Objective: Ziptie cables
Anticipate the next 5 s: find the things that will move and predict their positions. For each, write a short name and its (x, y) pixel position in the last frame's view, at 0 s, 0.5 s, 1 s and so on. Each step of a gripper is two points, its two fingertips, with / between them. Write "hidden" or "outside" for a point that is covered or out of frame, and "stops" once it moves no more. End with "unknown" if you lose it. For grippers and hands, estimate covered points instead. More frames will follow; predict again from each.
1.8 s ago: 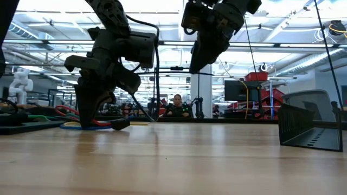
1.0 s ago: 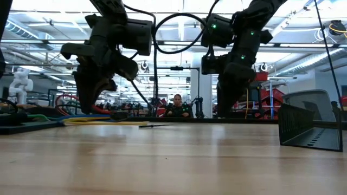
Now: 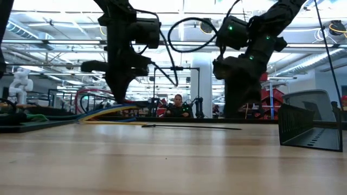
bundle of multicolored cables: (103, 108) (105, 113) (101, 109) (96, 106) (91, 103) (93, 100) (104, 97) (112, 97) (121, 97) (123, 94) (121, 94)
black zip tie: (191, 127) (191, 127) (190, 127) (188, 127) (186, 127) (189, 122) (199, 110) (202, 87) (198, 62) (196, 62) (193, 61)
robot's left gripper: (120, 104)/(120, 104) (118, 111)/(117, 111) (107, 98)/(107, 98) (91, 87)/(91, 87) (91, 89)/(91, 89) (91, 89)/(91, 89) (107, 79)/(107, 79) (110, 92)/(110, 92) (129, 88)/(129, 88) (134, 76)/(134, 76) (127, 81)/(127, 81)
robot's right gripper: (223, 113)/(227, 118) (196, 101)/(203, 108) (173, 111)/(181, 115) (175, 119)/(181, 121) (168, 131)/(172, 132) (169, 142)/(169, 142) (192, 111)/(192, 111) (195, 89)/(195, 89) (181, 64)/(181, 64) (177, 62)/(177, 62) (172, 59)/(172, 59)

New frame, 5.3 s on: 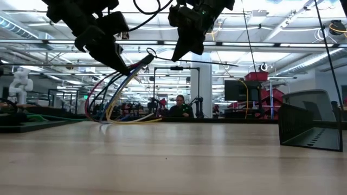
bundle of multicolored cables: (120, 94) (120, 91) (121, 94) (122, 96) (124, 95) (126, 94) (127, 94) stops
black zip tie: (191, 61) (192, 61) (195, 62) (195, 61) (196, 59) (199, 59) (202, 61) (202, 58) (202, 57) (200, 55) (200, 54)
robot's left gripper: (128, 75)/(128, 75) (129, 74)/(129, 74) (131, 75)/(131, 75) (131, 82)/(131, 82) (134, 79)/(134, 79) (139, 75)/(139, 75) (141, 77)/(141, 77) (139, 79)/(139, 80) (142, 77)/(141, 77) (142, 77)/(142, 77) (145, 75)/(145, 76)
robot's right gripper: (173, 61)/(173, 61) (170, 60)/(170, 60) (176, 62)/(176, 62) (183, 65)/(183, 65) (179, 59)/(179, 59) (182, 60)/(182, 60) (184, 62)/(184, 62) (186, 58)/(186, 58) (184, 58)/(184, 58) (185, 56)/(185, 56) (182, 53)/(182, 53)

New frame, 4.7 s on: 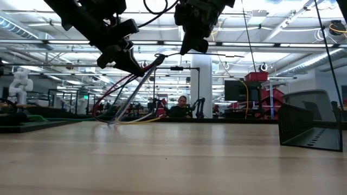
bundle of multicolored cables: (128, 94) (130, 94) (137, 88) (136, 87) (135, 85) (135, 84) (135, 86) (134, 90) (133, 90) (135, 89) (136, 89)
black zip tie: (198, 54) (201, 54) (198, 58) (183, 62) (168, 66) (166, 65) (176, 65) (181, 69) (179, 69) (180, 67) (183, 66)
robot's left gripper: (143, 76)/(143, 76) (145, 75)/(145, 75) (152, 66)/(152, 66) (155, 54)/(155, 54) (156, 42)/(156, 42) (156, 42)/(157, 42) (154, 48)/(154, 48) (147, 59)/(147, 59) (147, 59)/(147, 59) (149, 57)/(149, 57) (151, 54)/(151, 54)
robot's right gripper: (181, 54)/(181, 54) (183, 55)/(183, 55) (182, 59)/(182, 59) (169, 58)/(169, 58) (160, 55)/(160, 56) (156, 52)/(158, 55) (166, 58)/(169, 63) (167, 56)/(170, 61) (163, 45)/(166, 49) (162, 39)/(166, 45) (160, 37)/(163, 44)

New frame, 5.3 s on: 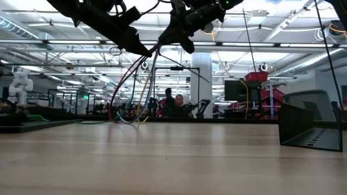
bundle of multicolored cables: (137, 89) (142, 93) (148, 98) (152, 101) (151, 99) (151, 98) (151, 98) (151, 99) (149, 114) (171, 122) (171, 122)
black zip tie: (184, 66) (189, 73) (193, 79) (195, 84) (186, 80) (178, 76) (173, 76) (167, 76) (182, 100) (228, 122) (228, 122)
robot's left gripper: (152, 56)/(152, 56) (147, 63)/(148, 63) (150, 61)/(150, 61) (154, 50)/(155, 50) (166, 54)/(166, 54) (161, 52)/(161, 52) (160, 52)/(162, 51) (167, 46)/(168, 45) (165, 50)/(166, 49) (161, 60)/(161, 60) (162, 72)/(162, 72)
robot's right gripper: (158, 39)/(160, 43) (161, 43)/(162, 45) (170, 52)/(171, 53) (174, 50)/(175, 51) (169, 42)/(170, 43) (172, 47)/(173, 48) (175, 49)/(175, 50) (171, 47)/(171, 47) (168, 49)/(168, 49) (203, 70)/(203, 70) (235, 86)/(237, 90)

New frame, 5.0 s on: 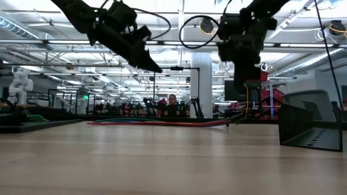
bundle of multicolored cables: (171, 122) (171, 122) (171, 122) (171, 122) (171, 123) (167, 119) (155, 102) (151, 94) (147, 95) (140, 94) (145, 95)
black zip tie: (228, 122) (228, 122) (228, 122) (228, 123) (229, 124) (228, 117) (212, 95) (201, 86) (194, 86) (183, 83) (171, 86)
robot's left gripper: (162, 72)/(162, 72) (164, 75)/(164, 75) (169, 84)/(169, 84) (169, 84)/(169, 84) (169, 84)/(169, 84) (170, 82)/(170, 82) (170, 48)/(170, 47) (181, 17)/(181, 16) (184, 33)/(184, 33) (182, 42)/(182, 42) (174, 54)/(174, 54)
robot's right gripper: (235, 86)/(237, 90) (243, 111)/(245, 112) (238, 113)/(240, 114) (237, 119)/(238, 120) (236, 122)/(237, 122) (235, 119)/(235, 119) (206, 69)/(207, 70) (202, 51)/(203, 52) (187, 48)/(188, 49) (183, 45)/(183, 46) (185, 46)/(186, 47)

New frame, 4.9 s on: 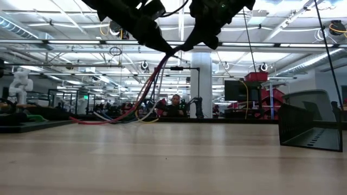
bundle of multicolored cables: (144, 95) (146, 95) (153, 96) (165, 98) (172, 104) (176, 112) (179, 119) stops
black zip tie: (166, 86) (190, 90) (195, 89) (203, 88) (216, 97) (232, 112) (243, 124) (240, 124) stops
robot's left gripper: (175, 54)/(175, 54) (174, 52)/(174, 52) (160, 55)/(160, 55) (157, 58)/(157, 58) (146, 68)/(146, 68) (139, 78)/(139, 78) (141, 78)/(141, 78) (147, 73)/(147, 73) (195, 80)/(195, 80) (211, 86)/(211, 86) (210, 111)/(209, 114)
robot's right gripper: (185, 45)/(185, 46) (187, 48)/(188, 49) (194, 51)/(195, 52) (207, 47)/(207, 47) (211, 56)/(211, 57) (229, 92)/(229, 93) (234, 101)/(235, 101) (230, 100)/(235, 101) (236, 74)/(243, 76) (233, 57)/(239, 63) (237, 57)/(241, 63)

